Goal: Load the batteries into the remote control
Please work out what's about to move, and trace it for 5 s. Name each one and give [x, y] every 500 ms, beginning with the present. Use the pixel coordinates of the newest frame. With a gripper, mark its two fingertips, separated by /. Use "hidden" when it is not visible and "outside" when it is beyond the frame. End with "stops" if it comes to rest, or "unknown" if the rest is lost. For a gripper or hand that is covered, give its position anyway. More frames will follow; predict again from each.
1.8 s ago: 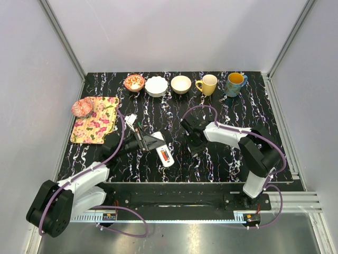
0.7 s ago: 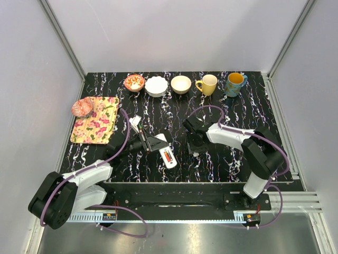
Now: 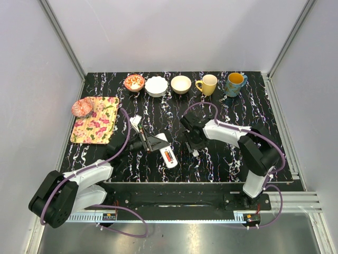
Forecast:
white remote control: [166, 151] [167, 151] [167, 151] [167, 151] [167, 151] [167, 151] [168, 151] [172, 148] [176, 145] [181, 144] [184, 143]
robot's left gripper: [169, 144]/[169, 143] [169, 144]/[170, 143] [169, 144]/[170, 143] [169, 144]/[170, 143] [169, 144]/[170, 143] [170, 145]/[170, 144] [170, 145]/[170, 144] [170, 145]/[171, 144] [178, 139]/[179, 138] [184, 140]/[185, 138] [185, 137]/[185, 135]
robot's right gripper: [192, 152]/[200, 149] [190, 156]/[198, 152] [190, 156]/[198, 152] [192, 155]/[196, 153] [192, 155]/[196, 153] [189, 156]/[197, 153] [192, 155]/[196, 154] [195, 156]/[199, 155] [203, 140]/[208, 138] [199, 148]/[203, 146] [189, 152]/[193, 149]

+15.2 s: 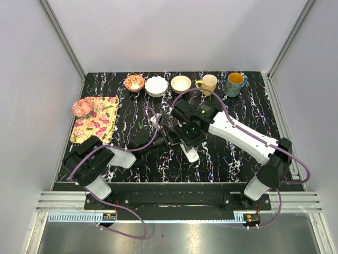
robot's right gripper: [187, 150]/[194, 146] [187, 150]/[195, 146] [182, 147]/[193, 141] [181, 145]/[193, 139] [187, 137]/[203, 134] [182, 145]/[193, 143] [179, 151]/[189, 148] [180, 155]/[189, 153] stops

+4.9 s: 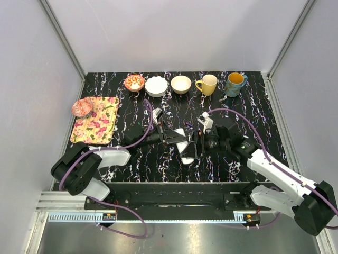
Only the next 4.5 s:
white remote control: [184, 146] [184, 146] [185, 146] [194, 139] [212, 121] [218, 115] [220, 119] stops
robot's left gripper: [187, 140]/[187, 138] [188, 139]/[188, 138] [187, 139]/[187, 138] [174, 128]/[174, 122] [141, 135]/[153, 129] [139, 141]/[151, 136] [140, 142]/[153, 137] [141, 142]/[154, 137] [142, 142]/[154, 138] [139, 144]/[153, 138]
robot's right gripper: [180, 155]/[189, 153] [181, 155]/[183, 155] [180, 155]/[182, 155] [188, 146]/[191, 146] [214, 124]/[218, 123] [223, 122]/[227, 121] [223, 126]/[227, 124] [222, 128]/[229, 124] [214, 130]/[222, 126] [205, 120]/[218, 119]

